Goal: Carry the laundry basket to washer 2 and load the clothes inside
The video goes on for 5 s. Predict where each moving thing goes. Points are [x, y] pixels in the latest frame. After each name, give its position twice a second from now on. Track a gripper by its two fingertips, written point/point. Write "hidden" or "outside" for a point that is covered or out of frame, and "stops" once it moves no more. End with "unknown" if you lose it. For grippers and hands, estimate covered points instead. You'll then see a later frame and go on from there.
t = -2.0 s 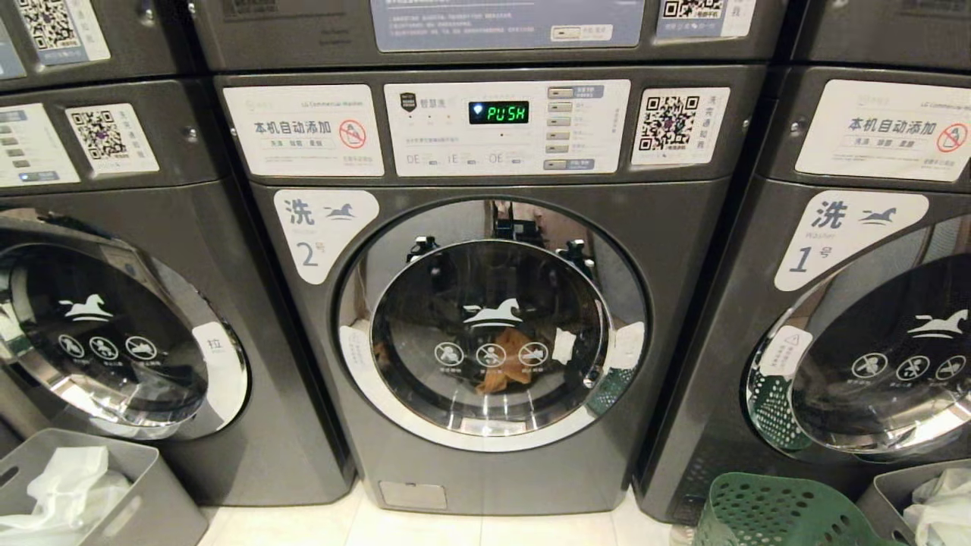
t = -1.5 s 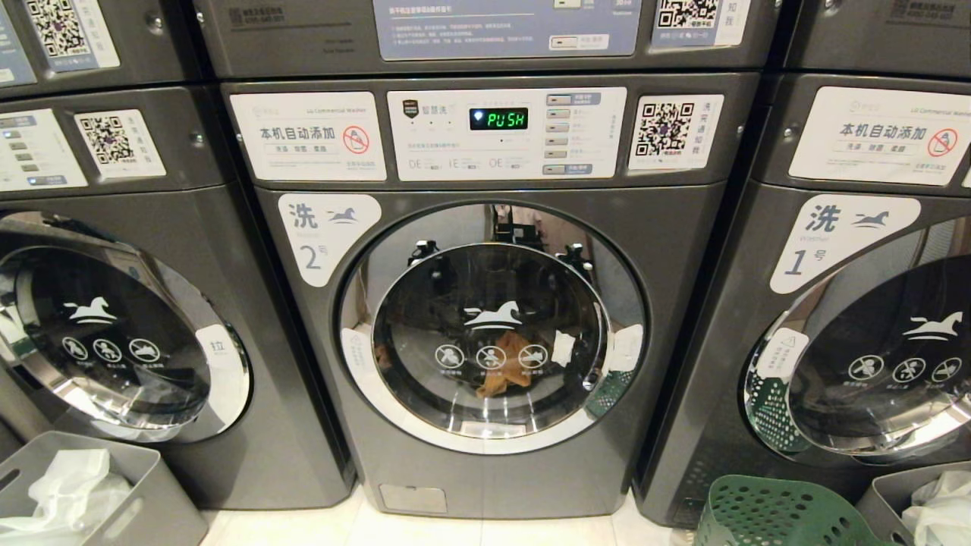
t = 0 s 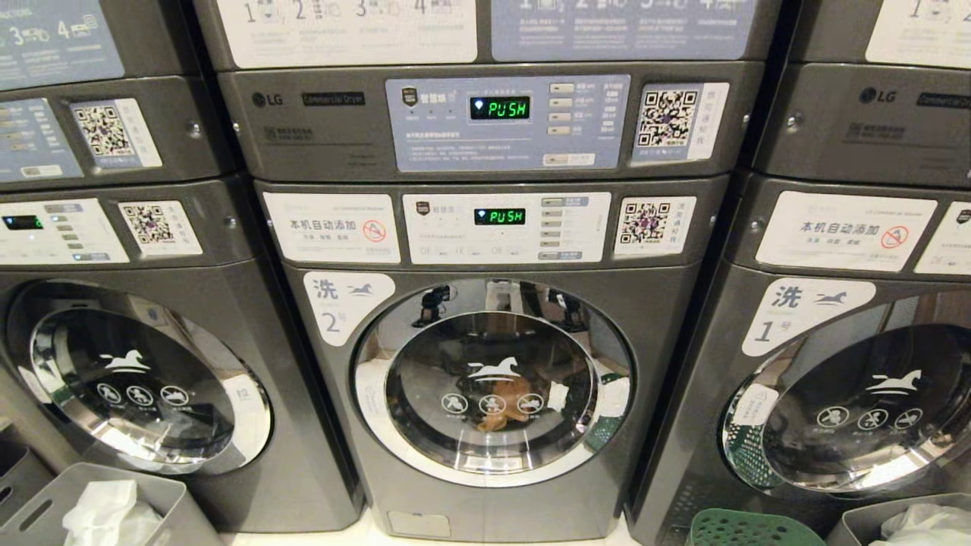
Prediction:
robot's right gripper: outside outside outside outside [736, 322]/[738, 320] [628, 299]/[630, 297] [589, 307]/[591, 306] [548, 293]/[550, 292] [541, 287]/[543, 286] stops

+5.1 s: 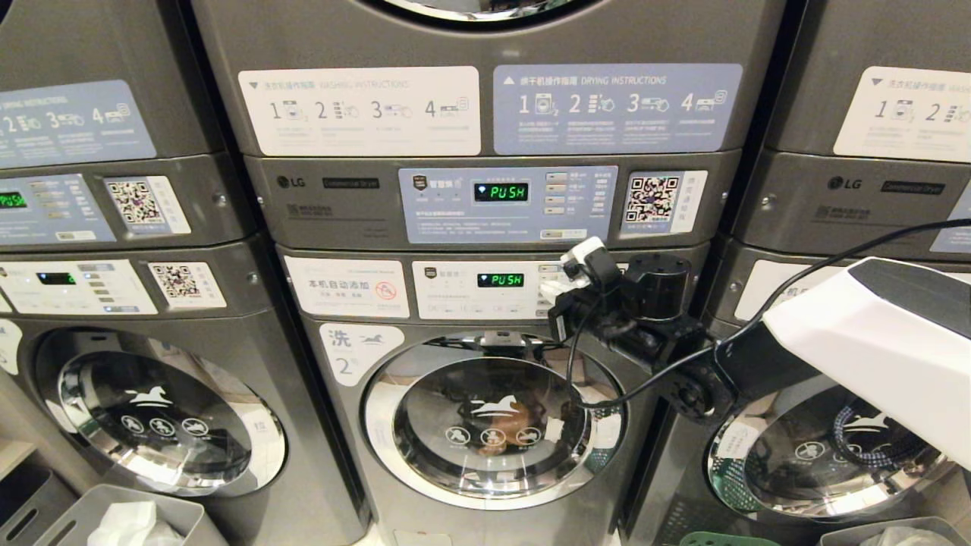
robot's right gripper: [548, 283]/[550, 282] [551, 283]/[553, 282] [554, 287]/[556, 286] [552, 277]/[553, 276] [552, 277]/[554, 276] [549, 311]/[551, 309] [547, 331]/[549, 330] [556, 313]/[558, 312] stops

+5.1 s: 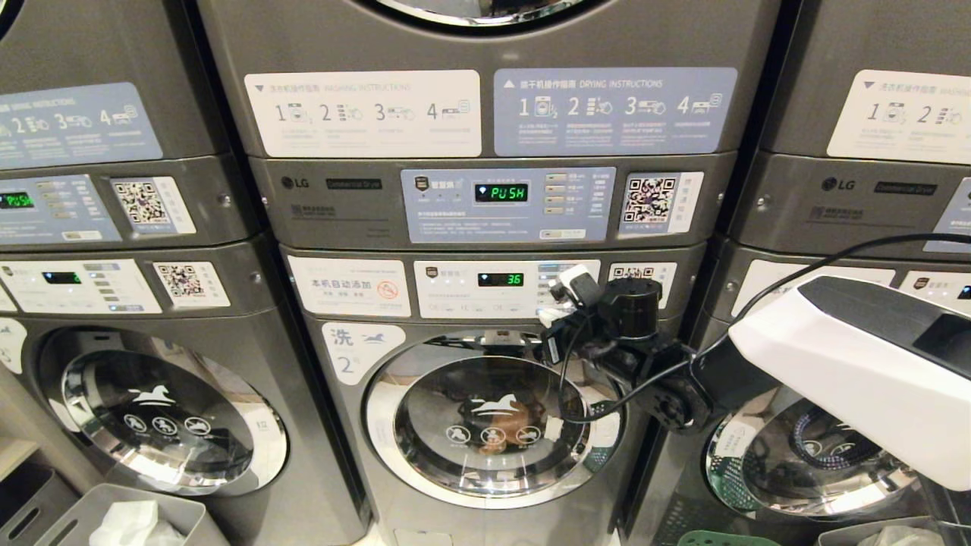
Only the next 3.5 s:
robot's right gripper: [555, 309]/[557, 308] [557, 313]/[559, 312] [561, 312]/[563, 311] [633, 318]/[635, 317] [835, 443]/[837, 441] outside outside outside

